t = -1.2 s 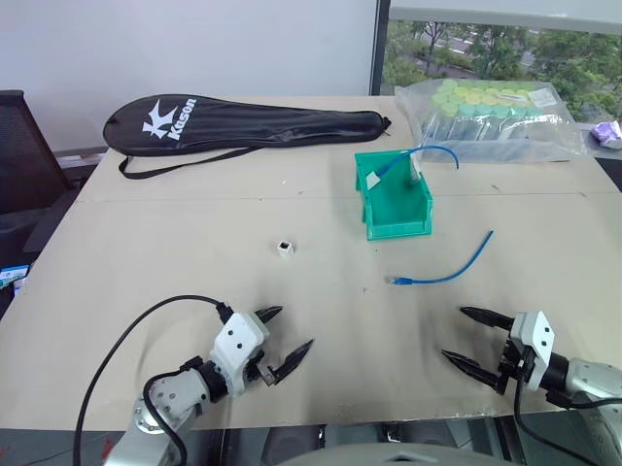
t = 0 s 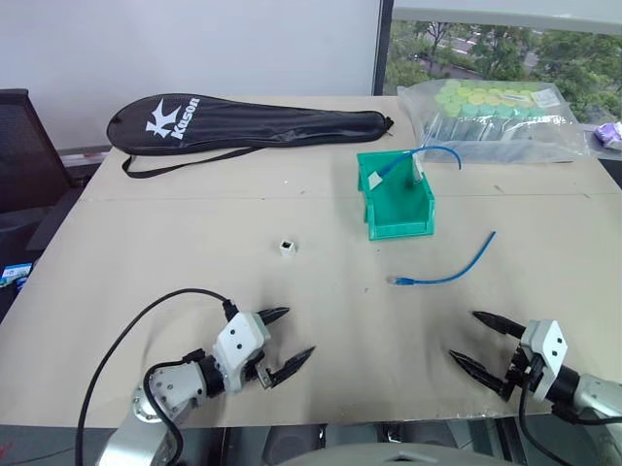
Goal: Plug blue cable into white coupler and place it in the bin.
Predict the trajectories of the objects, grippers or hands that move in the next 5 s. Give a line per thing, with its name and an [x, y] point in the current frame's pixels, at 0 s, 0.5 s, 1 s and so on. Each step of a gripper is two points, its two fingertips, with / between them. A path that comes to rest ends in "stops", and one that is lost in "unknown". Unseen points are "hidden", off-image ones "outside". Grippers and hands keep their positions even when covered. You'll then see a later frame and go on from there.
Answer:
blue network cable: [449, 270] [449, 270] [449, 270] [447, 272] [456, 270] [469, 267] [491, 253] [505, 231] [503, 230] [502, 229] [476, 230]
white coupler: [287, 249] [287, 249] [287, 249] [287, 249] [287, 249] [287, 249] [287, 249] [287, 248] [288, 247] [293, 244] [330, 260]
left gripper: [290, 309]/[316, 347] [366, 268]/[379, 311] [399, 261]/[404, 296] [401, 281]/[405, 293] [417, 281]/[420, 287] [431, 278]/[435, 283] [403, 274]/[415, 289] [321, 257]/[347, 274] [301, 250]/[321, 257] [288, 241]/[303, 242] [329, 256]/[340, 264]
right gripper: [472, 312]/[448, 350] [478, 306]/[451, 341] [475, 298]/[445, 333] [467, 309]/[439, 338] [448, 287]/[434, 304] [437, 267]/[434, 275] [449, 253]/[445, 259] [456, 231]/[451, 237] [451, 231]/[446, 236] [446, 231]/[441, 236] [421, 247]/[419, 255]

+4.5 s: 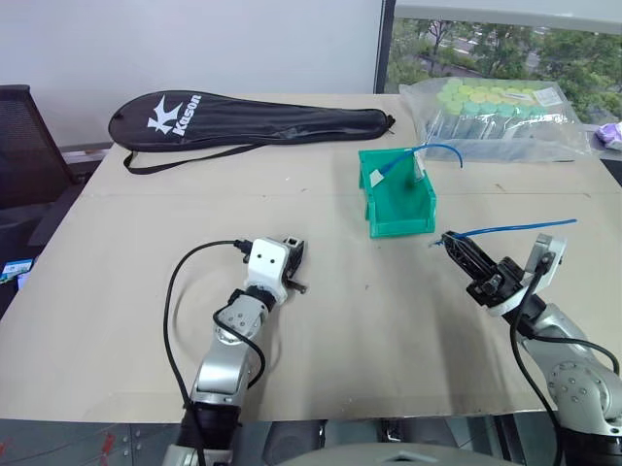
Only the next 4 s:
blue network cable: [502, 229] [476, 230] [450, 230] [432, 227] [414, 221] [426, 215] [442, 171] [429, 128] [406, 138]
white coupler: [293, 244] [330, 260] [368, 277] [381, 283] [376, 283] [379, 274] [386, 231] [385, 190] [373, 196]
left gripper: [288, 241]/[303, 242] [329, 256]/[340, 264] [370, 272]/[376, 287] [385, 278]/[389, 296] [381, 279]/[384, 297] [375, 275]/[376, 300] [349, 234]/[358, 265] [323, 187]/[352, 210] [313, 208]/[344, 229]
right gripper: [446, 231]/[441, 236] [421, 247]/[419, 255] [396, 263]/[398, 273] [383, 270]/[385, 281] [375, 270]/[375, 281] [380, 257]/[380, 267] [393, 209]/[389, 218] [410, 148]/[395, 163] [436, 142]/[410, 169]

